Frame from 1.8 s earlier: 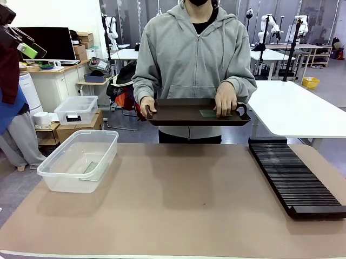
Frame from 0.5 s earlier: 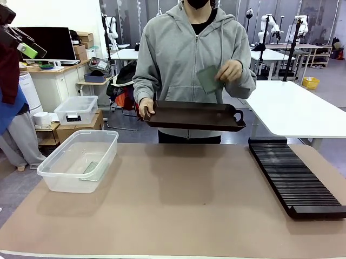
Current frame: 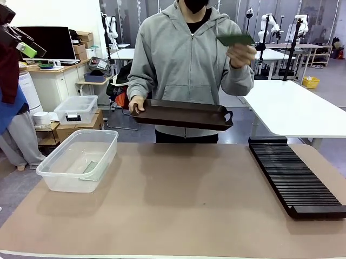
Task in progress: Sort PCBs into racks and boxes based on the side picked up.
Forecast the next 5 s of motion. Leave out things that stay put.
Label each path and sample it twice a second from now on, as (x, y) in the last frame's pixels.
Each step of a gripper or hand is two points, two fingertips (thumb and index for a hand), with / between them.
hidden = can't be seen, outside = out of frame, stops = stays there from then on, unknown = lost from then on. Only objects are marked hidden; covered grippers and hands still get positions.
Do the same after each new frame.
green circuit board: (236, 40) (236, 80) (240, 86) (244, 91) (246, 92) (249, 92) (251, 93) (253, 95) (255, 96) stops
dark brown tray: (182, 115) (165, 113) (169, 115) (172, 116) (176, 116) (181, 116) (183, 115) stops
hand on the left: (144, 110)/(132, 113) (129, 110)/(116, 112) (132, 111)/(119, 113) (135, 113)/(122, 114) (139, 112)/(127, 113) (143, 111)/(131, 113) (145, 110)/(133, 112) stops
hand on the right: (233, 45)/(228, 49) (235, 76)/(225, 83) (238, 81)/(228, 88) (241, 86)/(232, 94) (243, 87)/(234, 95) (245, 88)/(236, 96) (247, 88)/(238, 96) (249, 90)/(240, 98) (250, 92)/(241, 99) stops
robot's right gripper: outside outside outside outside outside outside outside (324, 91)/(327, 68) (317, 93)/(320, 70) (308, 98)/(313, 74) (290, 102)/(298, 77)

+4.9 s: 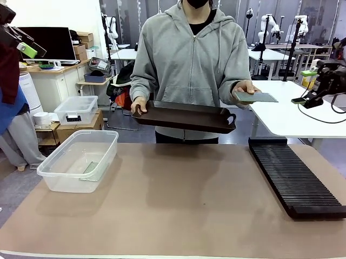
green circuit board: (256, 97) (256, 98) (256, 100) (257, 99) (259, 96) (259, 95) (260, 95) (260, 96) (260, 96) (265, 97) (273, 99)
dark brown tray: (185, 117) (184, 118) (184, 119) (183, 119) (183, 120) (182, 120) (180, 120) (177, 120) (169, 120) (172, 119) (182, 116)
hand on the left: (146, 111)/(134, 113) (146, 112)/(133, 114) (145, 113)/(133, 115) (145, 113)/(132, 115) (145, 113)/(132, 115) (144, 113)/(132, 115) (142, 113)/(130, 115) (139, 113)/(127, 114) (132, 114)/(119, 115) (134, 114)/(121, 115) (143, 113)/(131, 115)
hand on the right: (251, 92)/(243, 100) (251, 94)/(243, 101) (251, 95)/(244, 102) (252, 94)/(244, 102) (253, 92)/(245, 100) (254, 89)/(246, 99) (255, 84)/(249, 99) (257, 79)/(252, 99) (261, 84)/(250, 100) (250, 94)/(245, 105) (230, 107)/(238, 115)
robot's right gripper: (293, 101)/(302, 75) (275, 105)/(283, 81) (265, 100)/(269, 86) (263, 98)/(265, 89) (263, 95)/(264, 93) (264, 94)/(264, 94) (264, 95)/(265, 94) (264, 95)/(264, 94) (264, 95)/(264, 94) (264, 95)/(264, 94) (275, 98)/(275, 97)

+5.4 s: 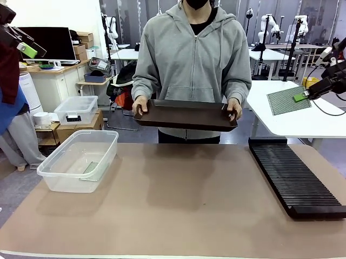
green circuit board: (289, 100) (294, 103) (293, 114) (293, 129) (291, 130) (287, 138) (284, 144) (282, 149) (279, 152) (282, 155) (282, 155)
robot's right gripper: (295, 100)/(295, 100) (298, 100)/(298, 99) (300, 116)/(300, 116) (298, 128)/(299, 128) (295, 129)/(295, 129) (290, 137)/(291, 137) (287, 144)/(287, 144) (286, 149)/(286, 149) (284, 151)/(284, 152) (283, 153)/(286, 155) (284, 151)/(291, 157)

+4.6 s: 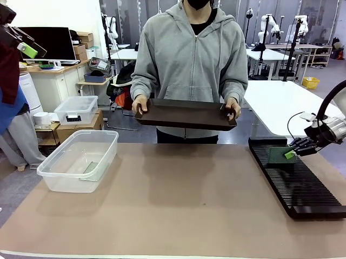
robot's right gripper: (283, 154)/(287, 157) (284, 150)/(292, 156) (290, 140)/(299, 147) (291, 139)/(300, 145) (292, 135)/(301, 141) (301, 119)/(309, 125) (320, 94)/(323, 98) (341, 87)/outside (344, 86)/outside outside outside

